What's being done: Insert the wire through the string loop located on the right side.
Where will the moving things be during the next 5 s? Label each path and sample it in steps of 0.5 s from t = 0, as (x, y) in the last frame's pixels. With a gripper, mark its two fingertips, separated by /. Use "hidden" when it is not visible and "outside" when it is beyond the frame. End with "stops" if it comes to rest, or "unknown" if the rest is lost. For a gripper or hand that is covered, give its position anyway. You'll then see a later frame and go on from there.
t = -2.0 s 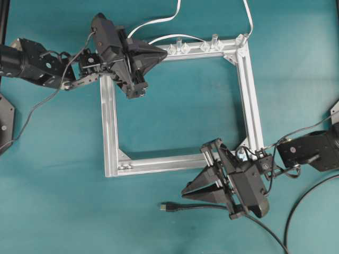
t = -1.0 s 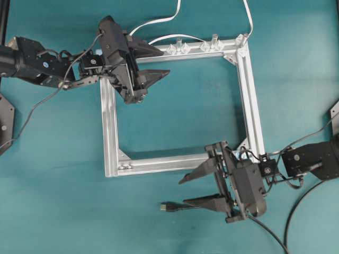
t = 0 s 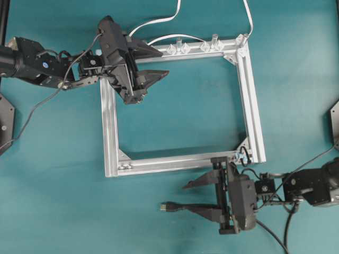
black USB cable: (255, 221) (255, 221) (255, 221) (255, 220) (256, 215) (257, 212) (260, 210) (270, 207) (282, 205) (290, 212) (294, 207)
robot's left gripper: (160, 51)/(169, 74) (160, 51)/(169, 75) (159, 54)/(167, 78) (156, 58)/(165, 80) (156, 58)/(164, 81) (154, 59)/(163, 82) (154, 60)/(163, 82) (154, 60)/(162, 83) (153, 60)/(162, 83) (153, 61)/(162, 83) (151, 62)/(159, 85)
robot's right gripper: (185, 212)/(183, 186) (182, 224)/(179, 199) (182, 220)/(180, 197) (183, 213)/(182, 209) (183, 212)/(182, 208) (181, 210)/(180, 206) (182, 210)/(182, 206) (194, 209)/(193, 205) (226, 209)/(225, 205) (254, 206)/(252, 202) (274, 197)/(272, 193)

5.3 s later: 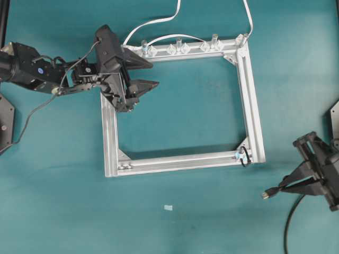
black USB cable: (297, 203) (299, 201) (300, 199) (302, 197) (302, 197) (302, 196) (302, 196) (302, 196) (302, 196) (304, 195) (307, 192)
robot's left gripper: (150, 64)/(158, 86) (150, 63)/(158, 86) (150, 63)/(158, 86) (150, 63)/(158, 86) (150, 63)/(158, 86) (150, 63)/(158, 86) (150, 63)/(159, 85) (151, 63)/(159, 85) (157, 60)/(165, 83) (165, 63)/(173, 86) (170, 66)/(178, 90)
robot's right gripper: (283, 191)/(281, 187) (289, 187)/(287, 183) (286, 176)/(284, 172) (280, 159)/(279, 155) (279, 148)/(278, 144) (280, 149)/(279, 145) (280, 149)/(279, 145) (280, 149)/(279, 145) (278, 150)/(277, 146) (272, 152)/(271, 148) (261, 155)/(260, 151)

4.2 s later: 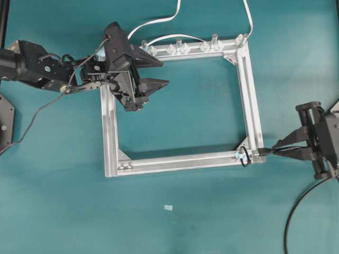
black USB cable: (302, 196) (306, 193) (309, 191) stops
robot's left gripper: (160, 61)/(168, 84) (168, 64)/(176, 87) (172, 71)/(179, 95) (195, 99)/(199, 124) (206, 107)/(210, 132) (211, 133)/(215, 159) (212, 141)/(218, 172) (230, 143)/(237, 175) (234, 146)/(241, 177) (237, 155)/(239, 166) (236, 155)/(238, 165)
robot's right gripper: (276, 151)/(275, 147) (268, 153)/(267, 149) (255, 155)/(254, 151) (248, 157)/(247, 153) stops

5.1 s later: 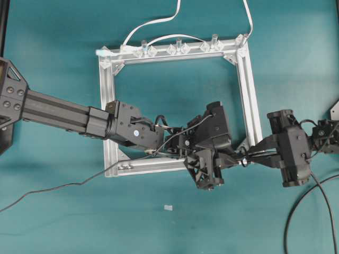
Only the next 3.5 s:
black USB cable: (310, 189) (310, 189) (310, 189) (309, 189) (298, 185) (276, 183) (261, 183) (252, 175)
robot's left gripper: (236, 155)/(238, 165) (236, 156)/(238, 165) (235, 157)/(237, 167) (235, 157)/(237, 166) (214, 151)/(216, 162) (186, 153)/(187, 163) (138, 160)/(140, 170) (102, 165)/(104, 174)
robot's right gripper: (248, 157)/(247, 153) (249, 157)/(248, 153) (253, 166)/(250, 139) (258, 169)/(255, 136) stops

